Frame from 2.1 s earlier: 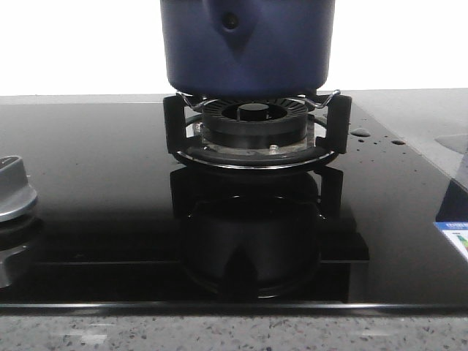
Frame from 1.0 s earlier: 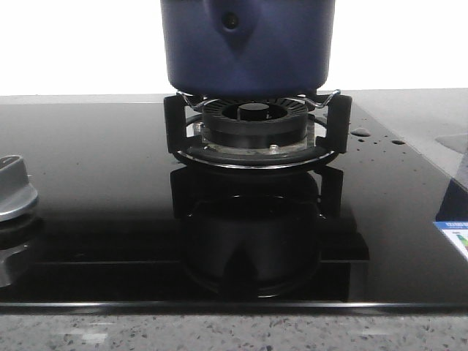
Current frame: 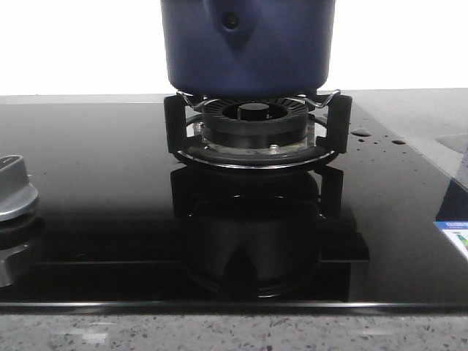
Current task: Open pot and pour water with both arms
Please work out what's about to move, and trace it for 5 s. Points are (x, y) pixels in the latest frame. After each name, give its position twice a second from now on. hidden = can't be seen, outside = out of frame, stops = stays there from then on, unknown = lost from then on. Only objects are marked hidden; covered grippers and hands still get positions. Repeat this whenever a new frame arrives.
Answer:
dark blue pot: (247, 47) (247, 47) (247, 47) (247, 47) (247, 47) (247, 47) (247, 47) (247, 47) (249, 47) (255, 47) (259, 47)

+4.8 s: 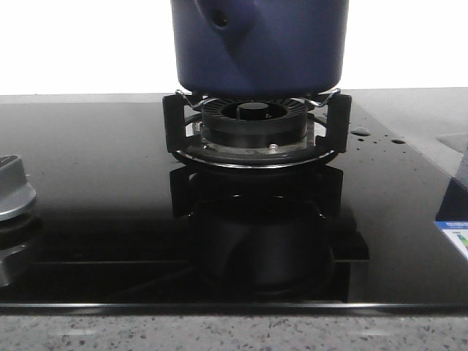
light blue cup: hidden hidden hidden (463, 94) (463, 84) (464, 75) (464, 66) hidden hidden hidden hidden

